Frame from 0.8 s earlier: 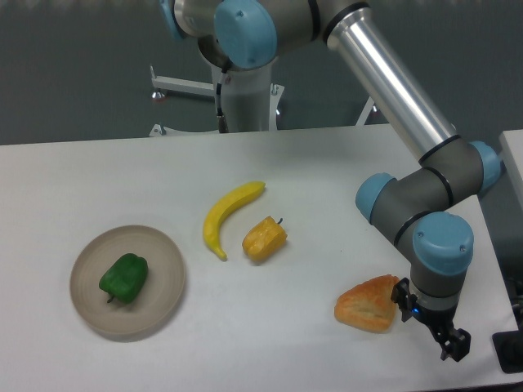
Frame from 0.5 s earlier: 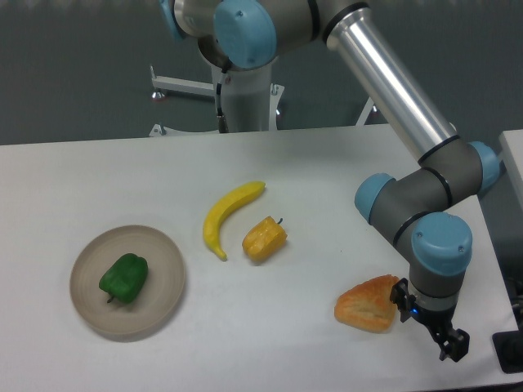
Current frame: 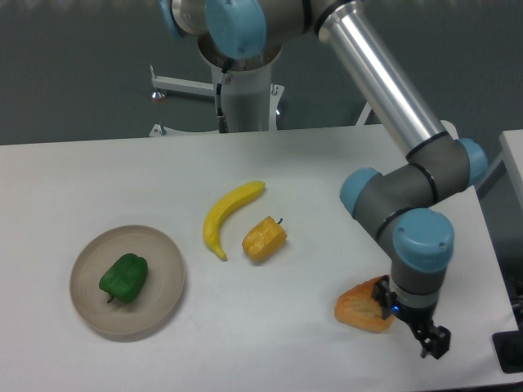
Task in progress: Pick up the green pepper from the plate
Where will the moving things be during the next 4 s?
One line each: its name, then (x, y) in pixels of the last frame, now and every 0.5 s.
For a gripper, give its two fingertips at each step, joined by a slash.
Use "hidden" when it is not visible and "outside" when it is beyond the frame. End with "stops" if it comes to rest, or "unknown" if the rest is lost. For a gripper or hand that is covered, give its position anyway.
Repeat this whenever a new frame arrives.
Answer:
gripper: (429, 353)/(391, 317) (361, 319)/(320, 292) (264, 274)/(221, 255) (188, 266)/(145, 250) (157, 269)/(116, 251) (149, 276)/(109, 258) (145, 279)/(106, 260) (136, 277)/(118, 269) (138, 273)/(122, 265)

